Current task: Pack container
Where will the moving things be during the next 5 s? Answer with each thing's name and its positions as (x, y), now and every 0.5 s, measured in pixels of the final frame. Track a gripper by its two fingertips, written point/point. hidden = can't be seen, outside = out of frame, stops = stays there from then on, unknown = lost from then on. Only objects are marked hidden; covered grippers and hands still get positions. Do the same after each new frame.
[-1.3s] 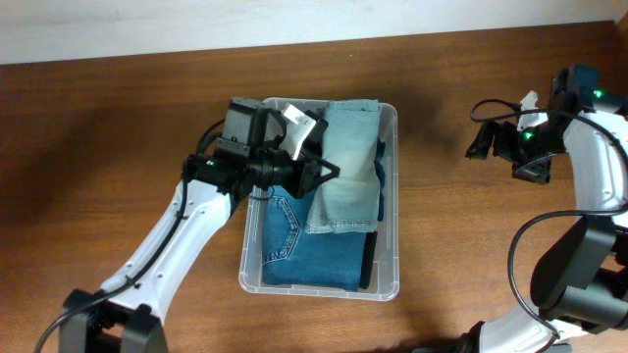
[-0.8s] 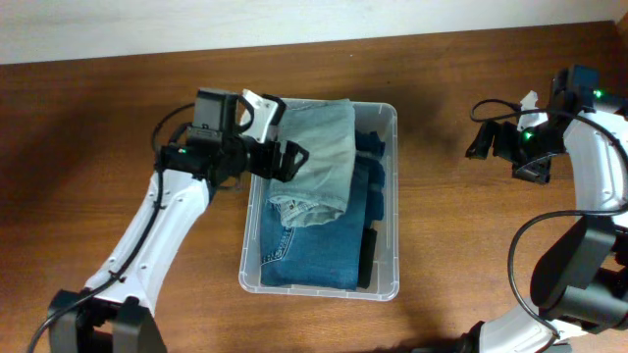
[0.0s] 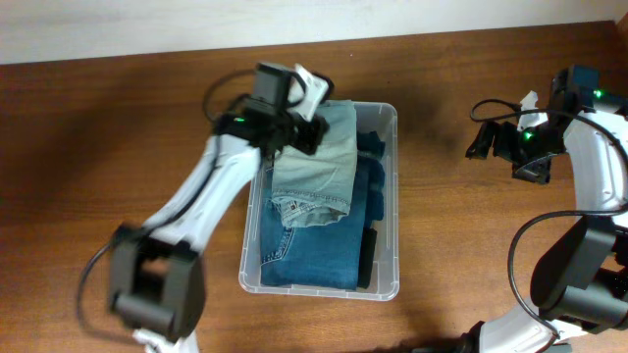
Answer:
light-wash folded jeans: (315, 163) (322, 170) (325, 176) (327, 182) stops
clear plastic bin: (322, 199) (324, 202) (328, 208) (332, 214) stops
robot's left gripper: (322, 125)/(330, 129) (318, 146)/(336, 154) (306, 182)/(328, 192) (318, 206)/(349, 219) (181, 131)/(230, 128) (112, 155)/(170, 146) (131, 241)/(189, 234) (134, 247)/(191, 240) stops
robot's right gripper: (469, 154)/(509, 175) (469, 155)/(509, 175) (469, 154)/(509, 175) (466, 154)/(507, 174) (420, 98)/(470, 99) (440, 114)/(496, 119) (455, 208)/(511, 212) (456, 201)/(513, 203) (439, 207)/(491, 203) stops

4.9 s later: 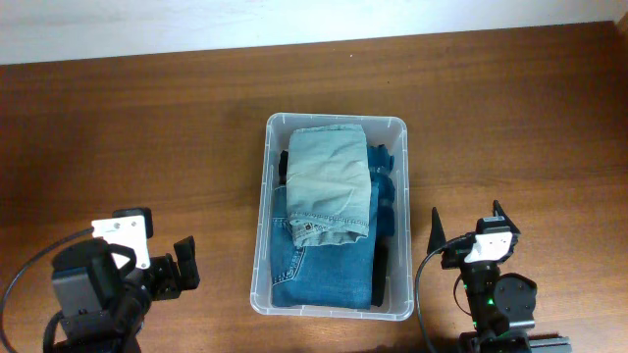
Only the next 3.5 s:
robot's left gripper: (134, 248)/(192, 241) (113, 230)/(177, 225) (117, 225)/(178, 217) (129, 237)/(183, 225) (145, 236)/(196, 227) stops

